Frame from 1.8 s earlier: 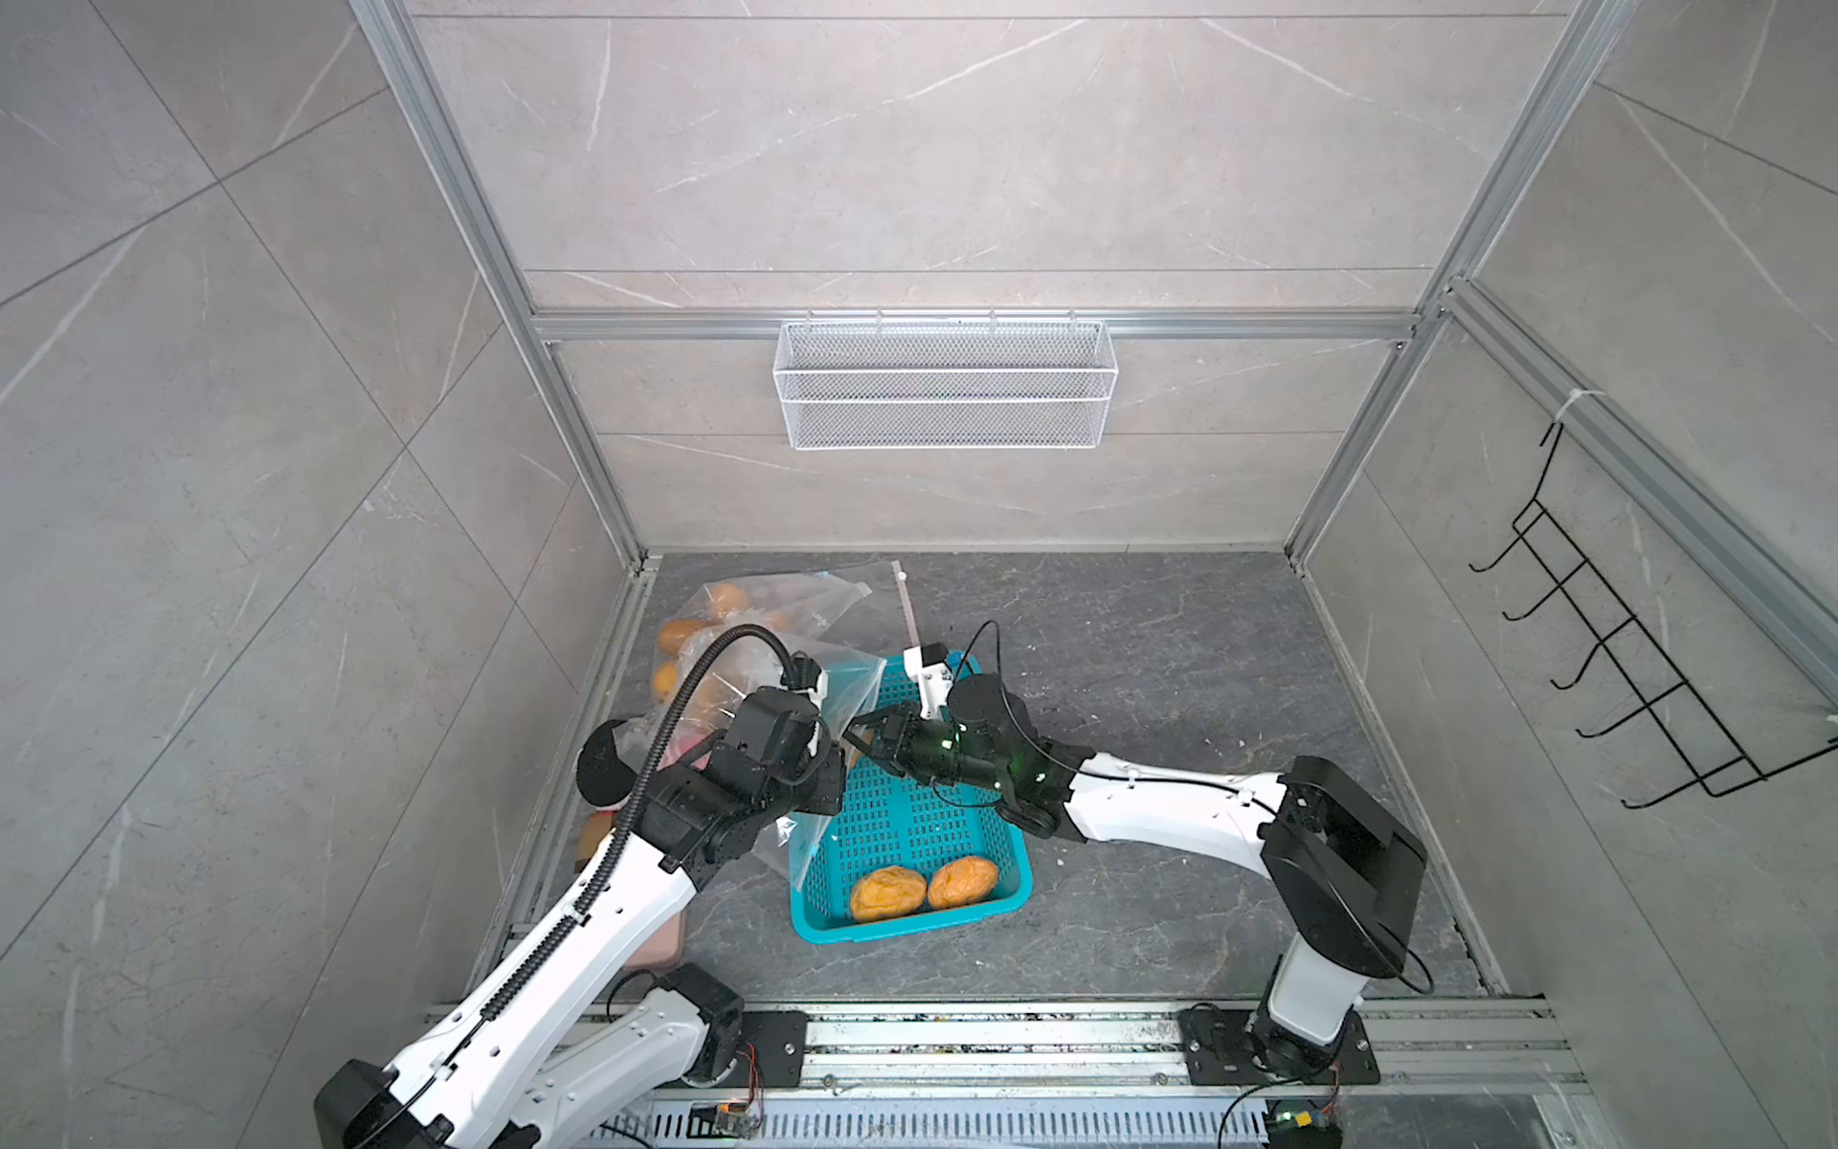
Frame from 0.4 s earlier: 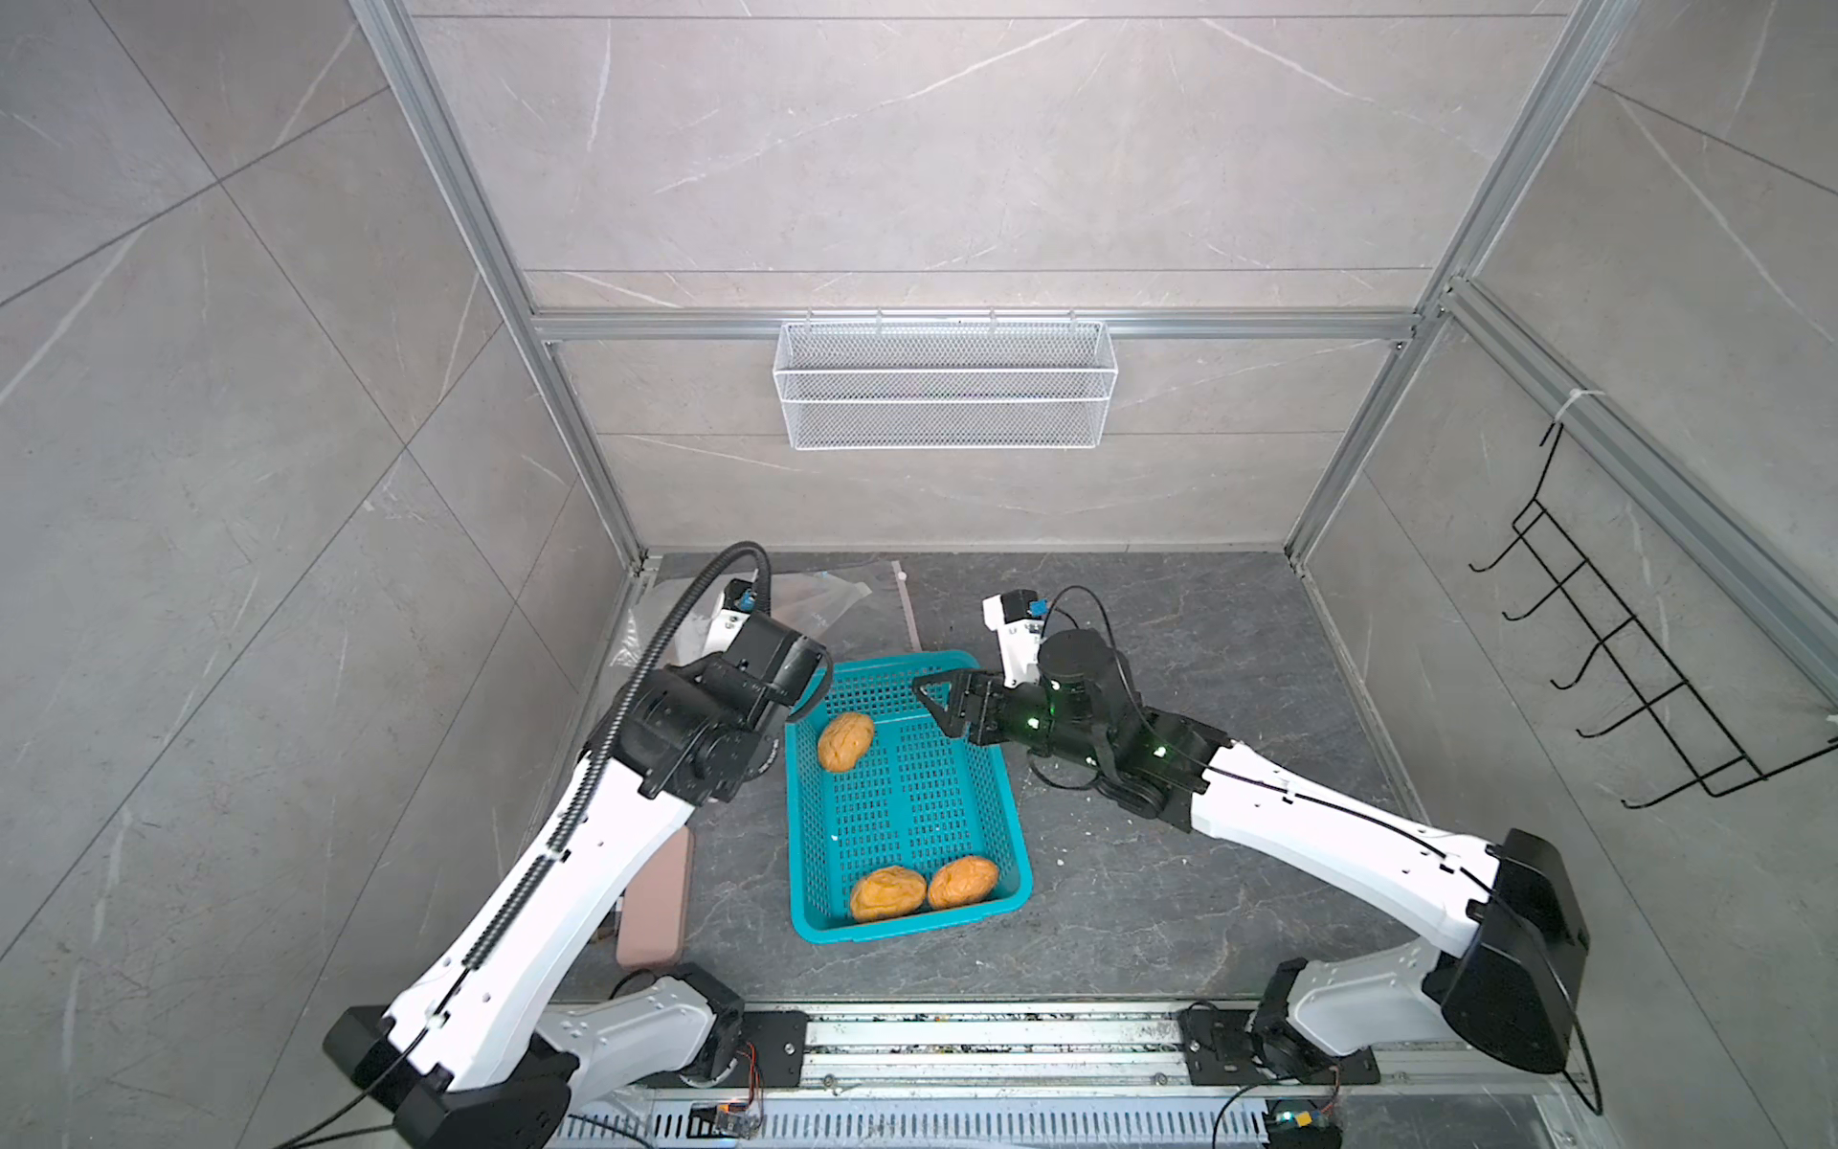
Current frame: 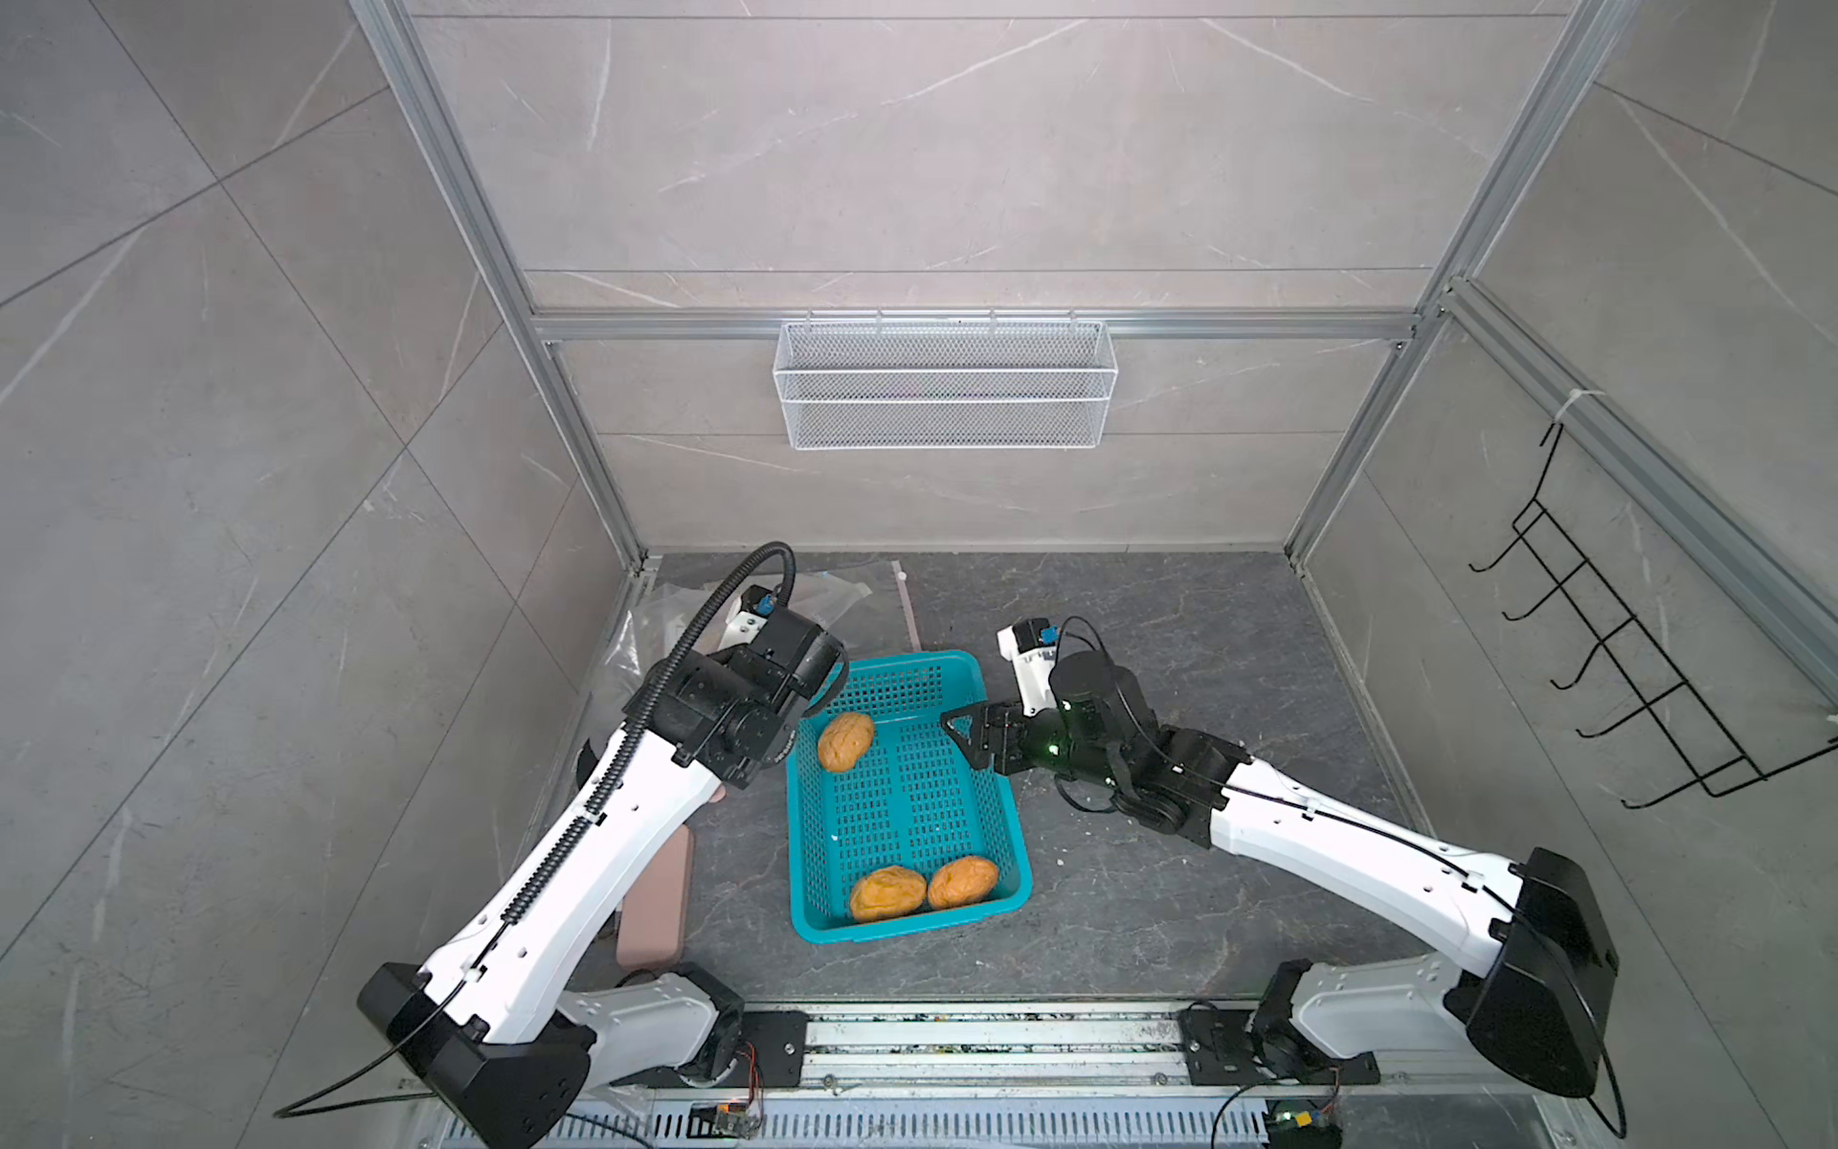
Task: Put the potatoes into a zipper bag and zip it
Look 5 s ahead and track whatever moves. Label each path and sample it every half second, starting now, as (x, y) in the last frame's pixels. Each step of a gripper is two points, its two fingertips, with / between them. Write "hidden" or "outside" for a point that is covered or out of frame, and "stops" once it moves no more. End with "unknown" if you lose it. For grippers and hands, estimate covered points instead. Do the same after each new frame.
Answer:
clear zipper bag: (684, 666) (732, 753) (755, 761) (755, 761) (755, 761) (757, 761) (763, 762) stops
robot's left gripper: (696, 695)/(699, 696) (764, 768)/(766, 768) (788, 776)/(790, 776) (788, 773)/(790, 773) (788, 772)/(790, 772) (790, 773)/(792, 773) (806, 771)/(808, 771) (806, 766)/(809, 766) stops
robot's right gripper: (942, 718)/(986, 711) (885, 742)/(924, 744) (834, 739)/(872, 751) (816, 726)/(848, 742) (811, 724)/(833, 737) (848, 745)/(870, 754) (875, 733)/(892, 738) (830, 744)/(848, 749) (825, 750)/(847, 755) (810, 752)/(835, 761) (819, 753)/(850, 764)

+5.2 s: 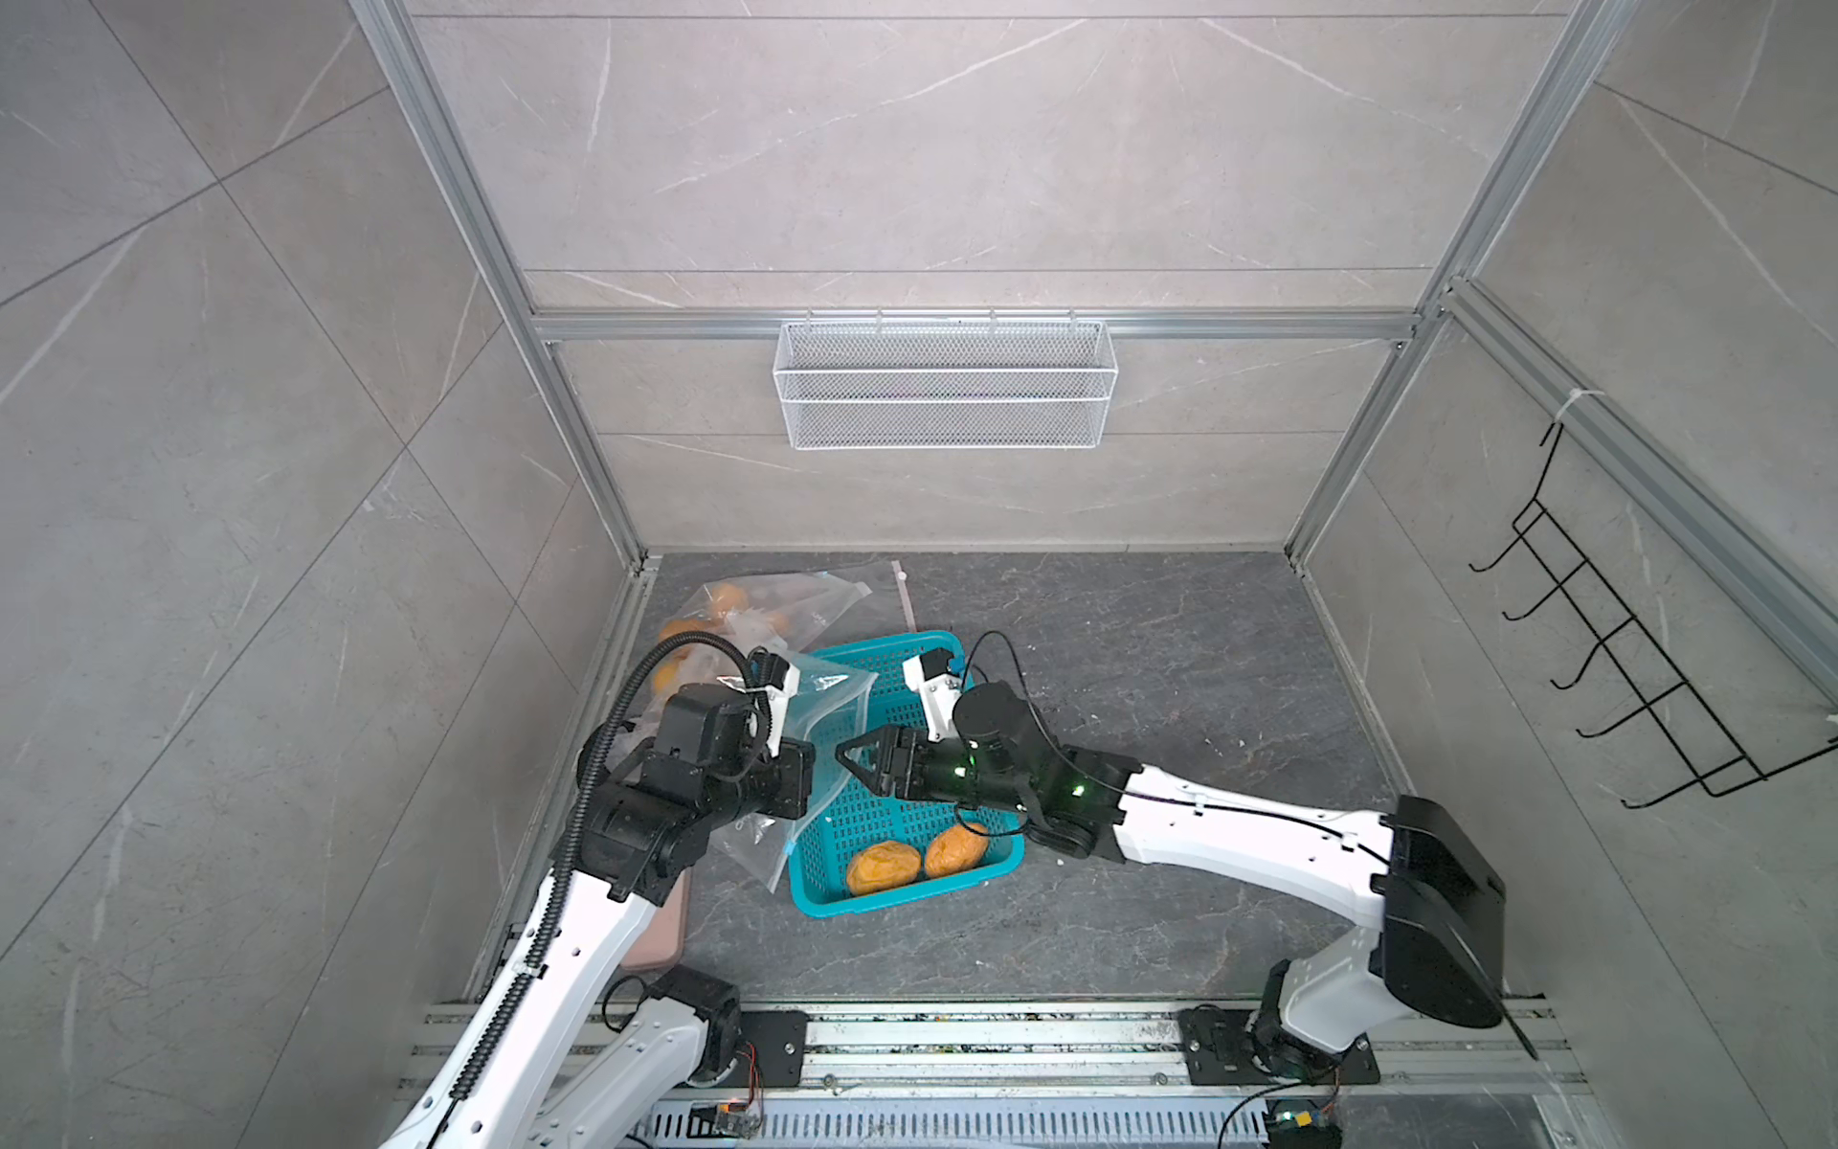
orange-brown potato: (954, 847) (954, 847) (954, 847) (952, 846) (946, 836) (940, 827) (924, 807) (893, 770) (862, 733) (845, 725) (840, 737)
robot's right gripper: (837, 752)/(869, 756) (902, 794)/(941, 772) (923, 850)/(932, 797) (955, 828)/(950, 774) (964, 857)/(951, 796) (954, 855)/(946, 803) (933, 841)/(932, 802) (922, 779)/(937, 741) (848, 725)/(866, 703) (828, 731)/(846, 715) (827, 747)/(848, 733)

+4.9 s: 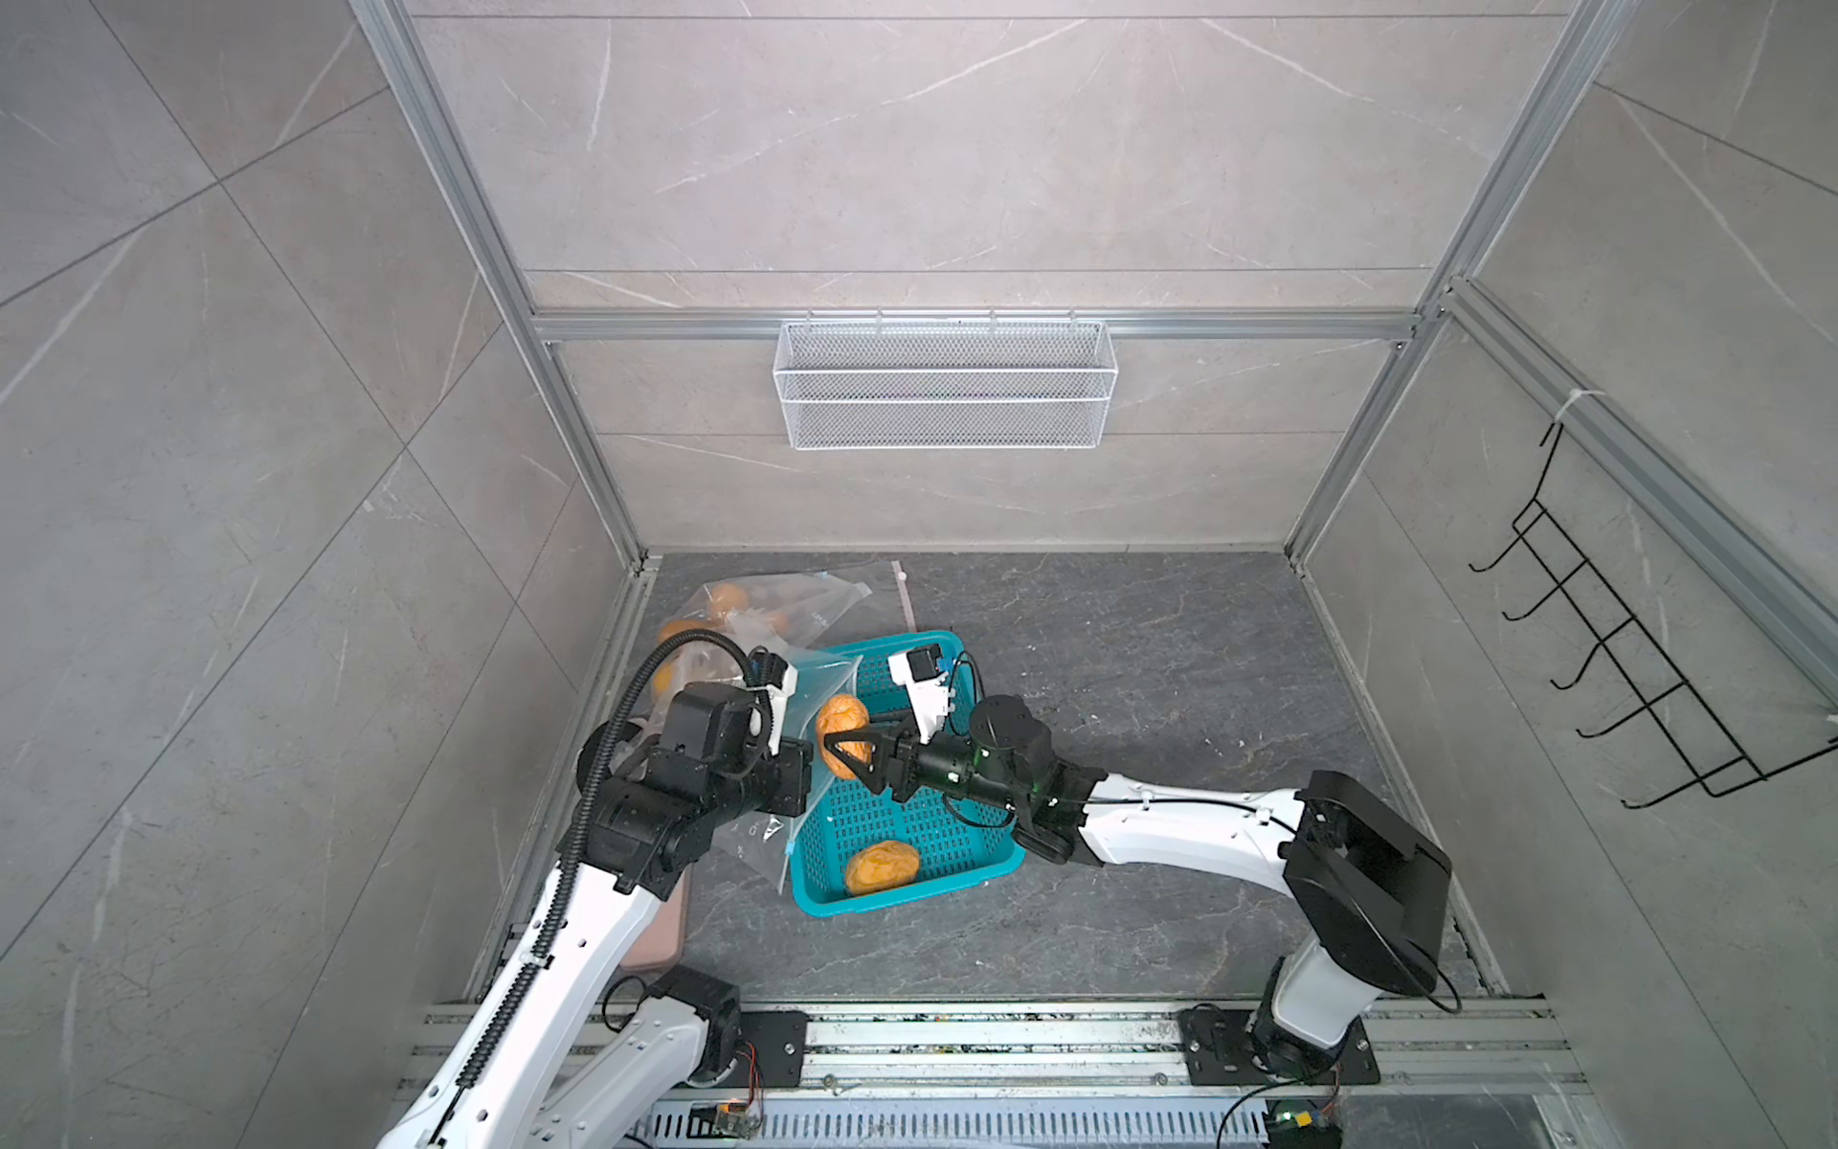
orange-brown potato: (841, 735) (836, 741) (830, 738) (829, 750) (815, 755) (798, 755) (795, 755) hidden hidden hidden hidden
golden potato: (882, 865) (882, 865) (882, 865) (882, 865) (882, 865) (882, 865) (882, 865) (882, 865) (882, 869) (895, 857) (920, 826)
robot's right gripper: (827, 739)/(847, 725) (818, 742)/(843, 731) (815, 735)/(854, 726) (837, 739)/(873, 726) (839, 759)/(853, 751) (814, 764)/(831, 753) (895, 772)/(927, 739) (880, 863)/(896, 810) (867, 879)/(875, 823) (871, 879)/(881, 823) (918, 857)/(939, 808)

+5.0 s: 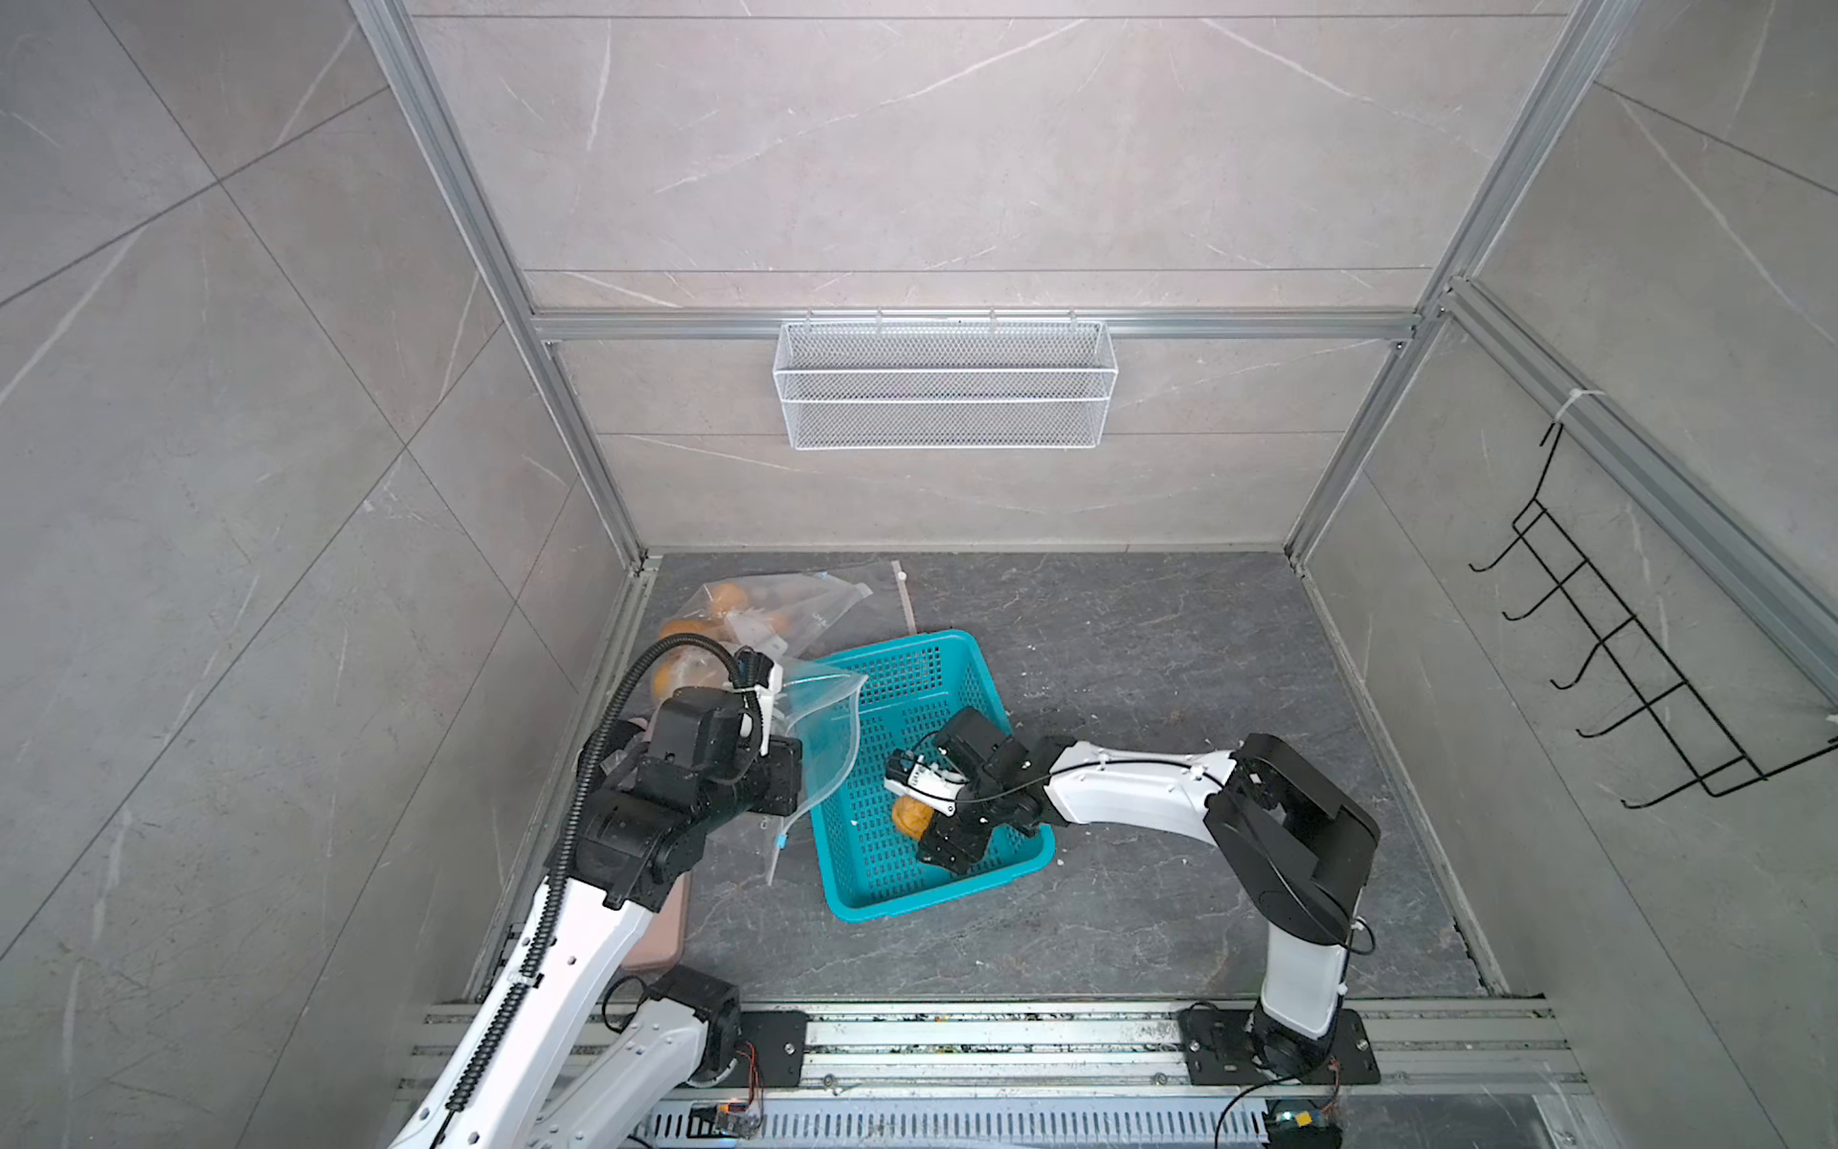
brown potato: hidden hidden hidden hidden hidden hidden hidden hidden (724, 796) (790, 791) (816, 799)
orange-brown potato: hidden hidden hidden hidden hidden hidden hidden hidden (758, 787) (827, 769) (863, 792)
golden potato: (922, 824) (925, 818) (919, 793) (895, 750) (858, 741) (827, 739) (804, 749) (792, 750) (790, 738) (806, 726) (837, 740)
clear zipper bag: (773, 758) (773, 758) (773, 758) (772, 758) (771, 758) (770, 758) (772, 758) (771, 755) (765, 736) (821, 707) (882, 738)
robot's left gripper: (789, 749)/(791, 750) (789, 750)/(792, 750) (790, 750)/(792, 750) (790, 750)/(793, 750) (793, 751)/(795, 751) (794, 751)/(796, 751) (798, 752)/(800, 753) (796, 752)/(799, 752) (789, 729)/(792, 729) (801, 636)/(803, 637) (911, 679)/(913, 679)
robot's right gripper: (920, 858)/(941, 809) (910, 840)/(929, 804) (910, 791)/(927, 765) (869, 754)/(884, 732) (826, 750)/(844, 739) (817, 723)/(841, 727) (812, 717)/(843, 728) (864, 706)/(899, 685) (913, 740)/(943, 694) (959, 728)/(991, 677) (998, 719)/(1034, 669)

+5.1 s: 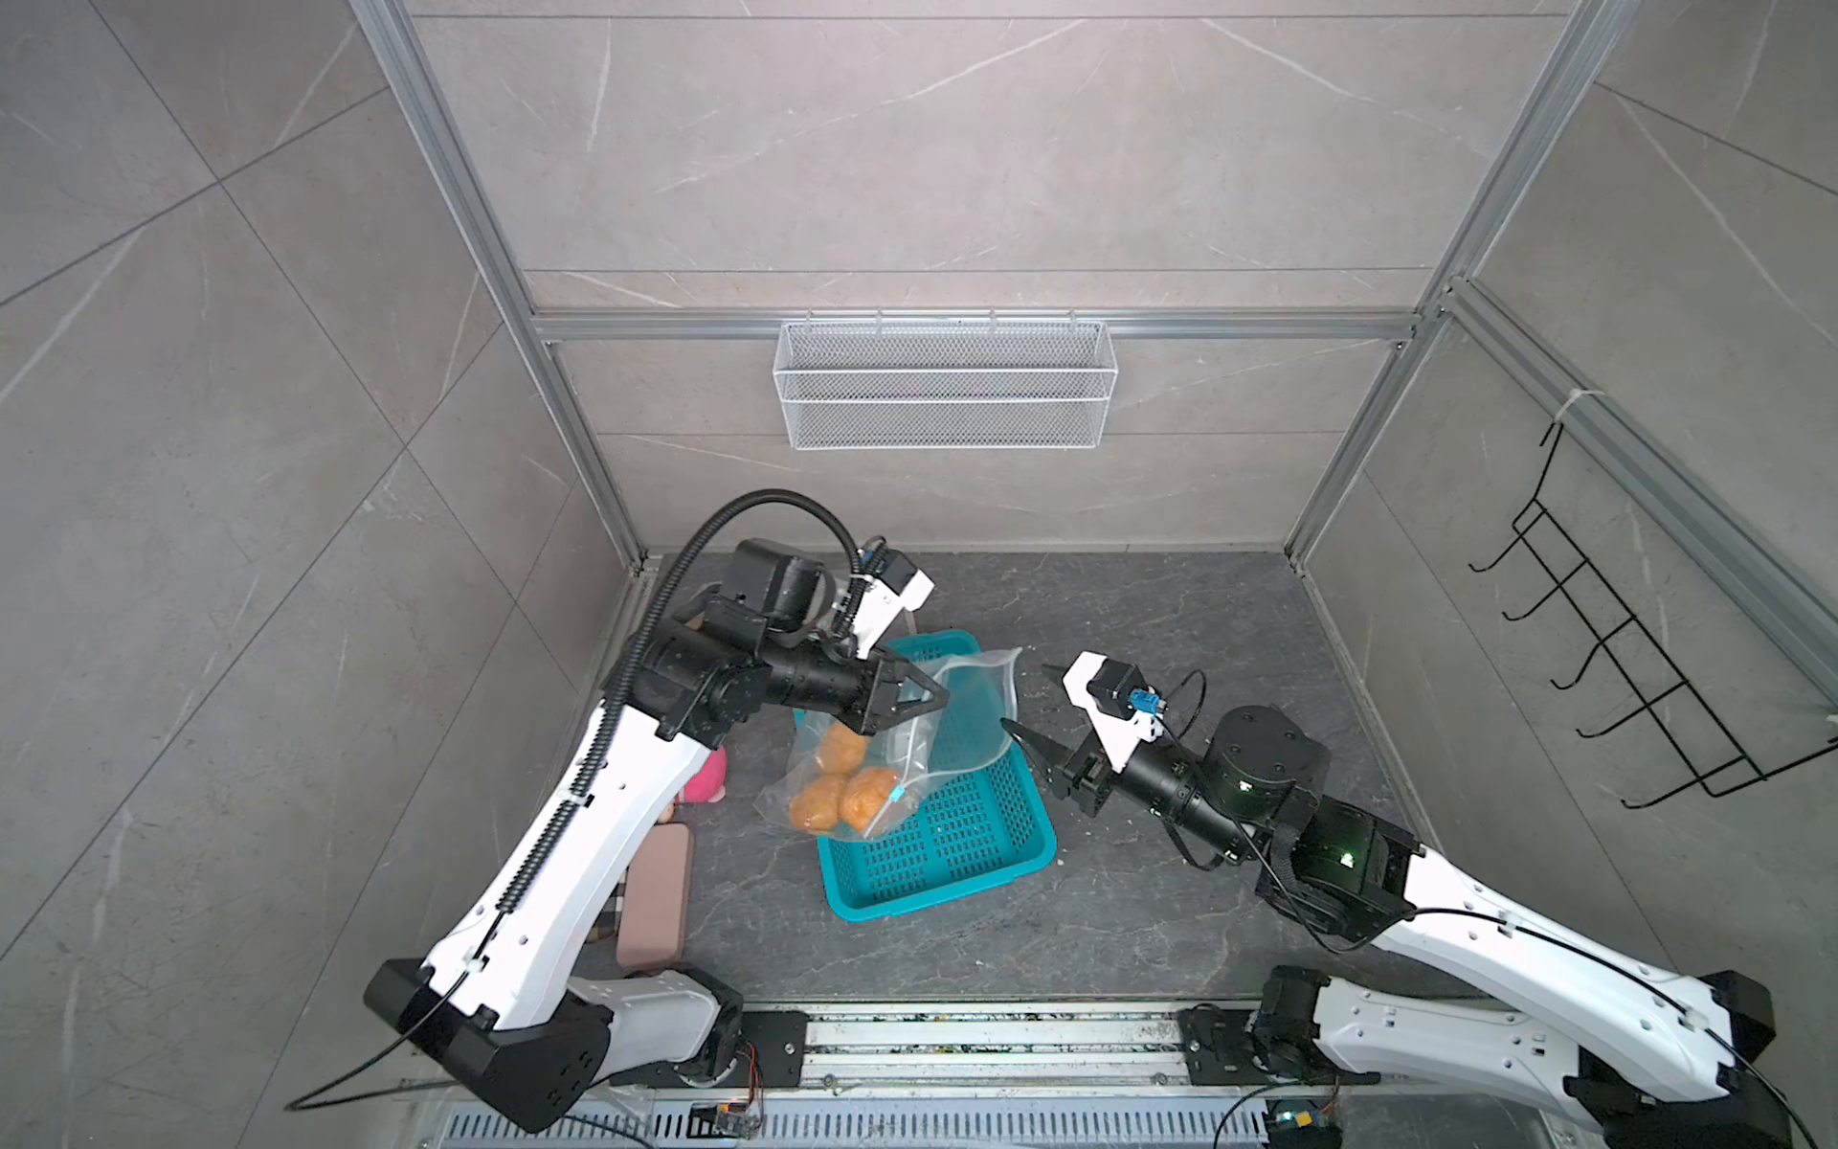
brown potato: (818, 801) (821, 813) (820, 819) (831, 822) (850, 834) (851, 838) (864, 836) (890, 836) stops
orange-brown potato: (867, 799) (875, 825) (871, 844) (883, 841) (908, 849) (906, 854) (914, 847) (938, 840) stops
golden potato: (844, 744) (847, 764) (847, 779) (862, 784) (888, 799) (893, 807) (907, 809) (943, 806) stops
clear zipper bag: (893, 747) (907, 787) (910, 818) (920, 818) (935, 834) (934, 850) (939, 849) (960, 839) (960, 837) (949, 842) (946, 838)
robot's left gripper: (941, 698)/(943, 698) (986, 778)/(987, 779) (958, 819)/(960, 820) (1016, 748)/(1017, 749) (1019, 822)/(1020, 824) (979, 860)/(981, 862) (1029, 768)/(1030, 770) (1023, 807)/(1024, 809) (955, 844)/(956, 847) (957, 848)/(958, 851) (939, 807)/(962, 855)
robot's right gripper: (1002, 719)/(1040, 670) (1021, 727)/(1059, 676) (1034, 773)/(1055, 718) (1060, 740)/(1089, 687) (1082, 730)/(1116, 678) (1056, 804)/(1073, 745) (1088, 859)/(1097, 794) (1115, 853)/(1130, 785) (1078, 857)/(1080, 787) (1048, 844)/(1046, 824) (1045, 824)/(1045, 822)

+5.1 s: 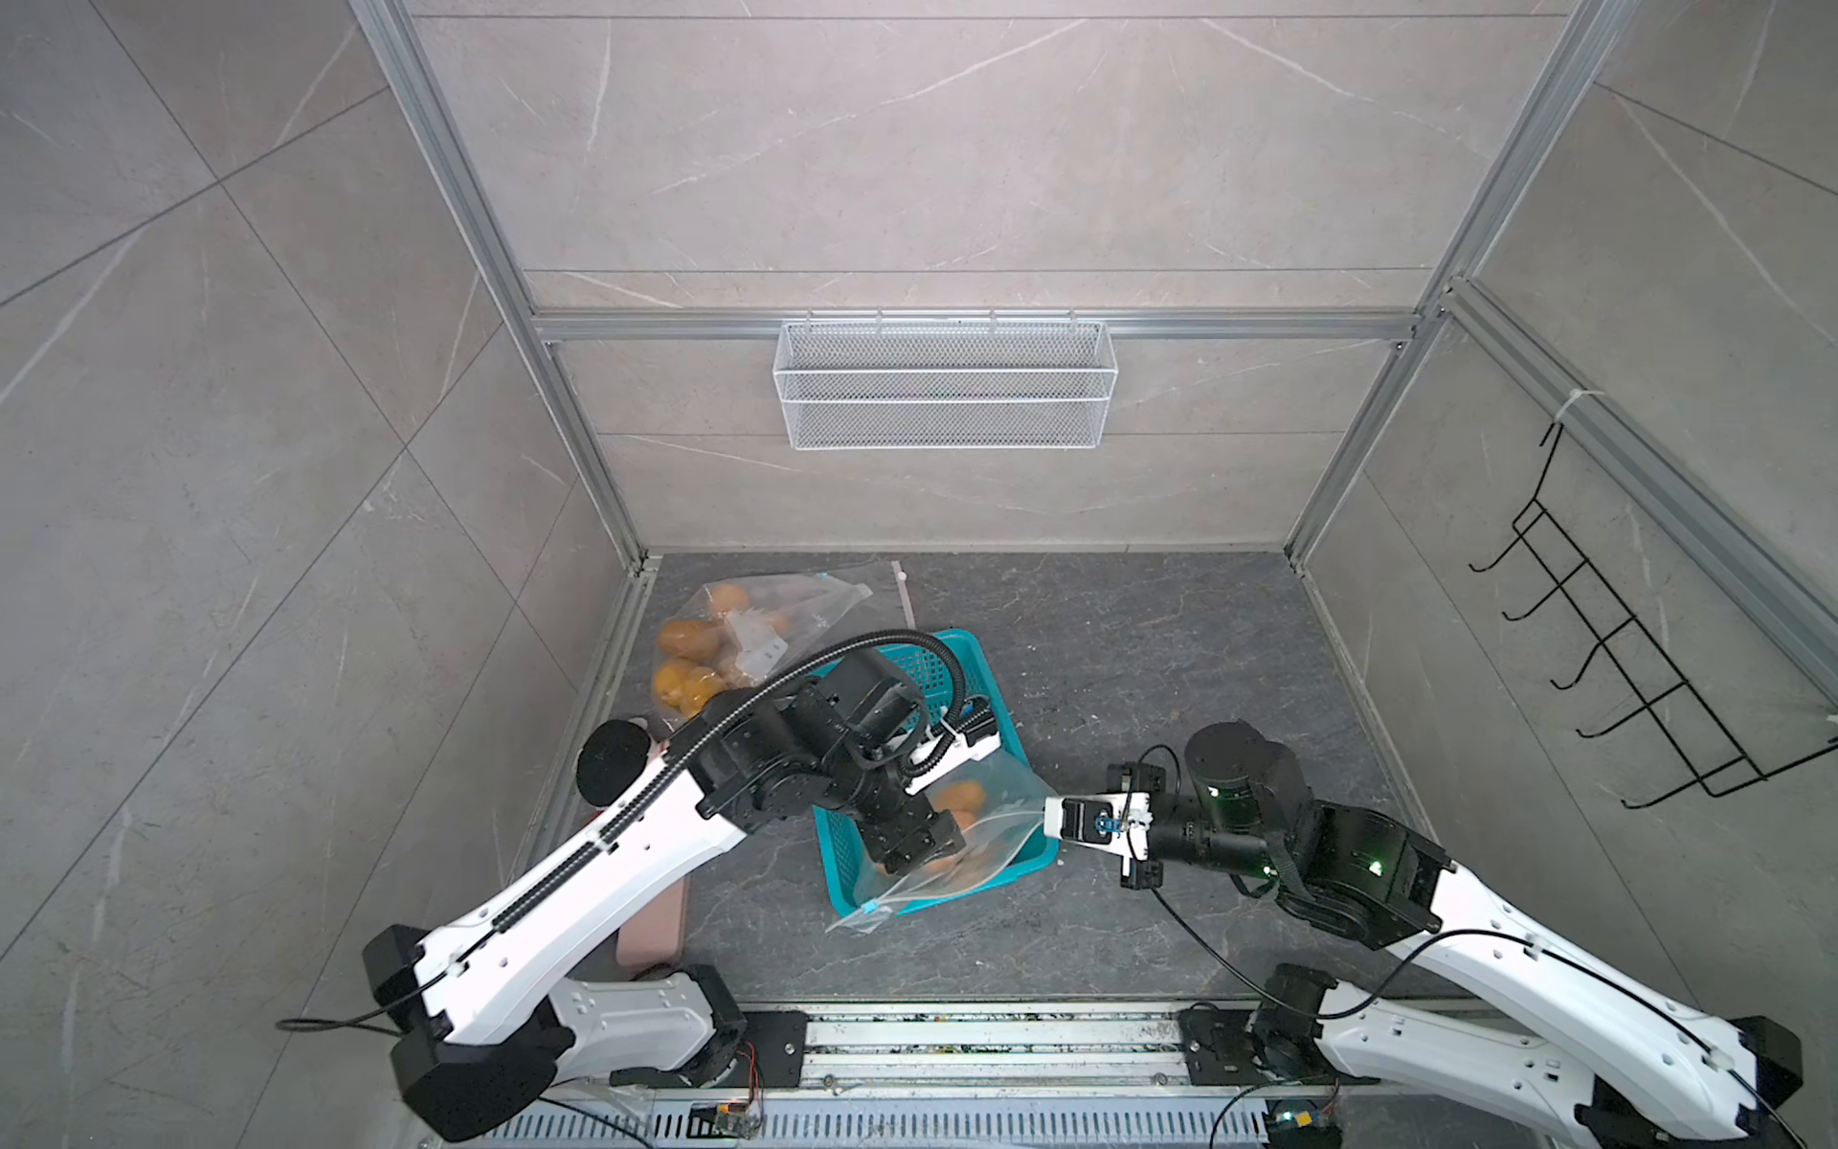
orange-brown potato: (945, 847) (949, 835) (951, 822) (942, 805) (935, 812) (933, 835) (931, 858) stops
clear zipper bag: (945, 836) (943, 822) (942, 809) (939, 791) (936, 791) (936, 807) (936, 824) stops
robot's left gripper: (925, 787)/(957, 847) (857, 822)/(896, 889) (854, 839)/(880, 874) (858, 842)/(860, 844) (862, 750)/(864, 753) (901, 790)/(903, 793) (908, 795)/(910, 797) (912, 801)/(913, 803) stops
robot's right gripper: (1045, 812)/(1045, 810) (1038, 762)/(1038, 760) (1037, 745)/(1037, 744) (1040, 741)/(1041, 739) (1040, 731)/(1059, 649) (966, 803)/(963, 739) (939, 814)/(937, 768) (935, 803)/(934, 761) stops

